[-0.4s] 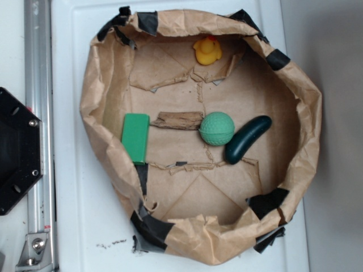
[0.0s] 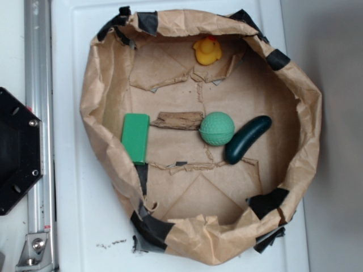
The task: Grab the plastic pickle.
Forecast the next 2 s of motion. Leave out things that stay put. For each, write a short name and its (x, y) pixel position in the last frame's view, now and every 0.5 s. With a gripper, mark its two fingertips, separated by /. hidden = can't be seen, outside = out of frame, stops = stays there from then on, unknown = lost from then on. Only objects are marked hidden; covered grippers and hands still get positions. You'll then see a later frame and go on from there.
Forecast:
black robot gripper: outside (98, 141)/(150, 137) (185, 139)/(230, 136) (234, 132)/(275, 129) (232, 137)/(271, 132)

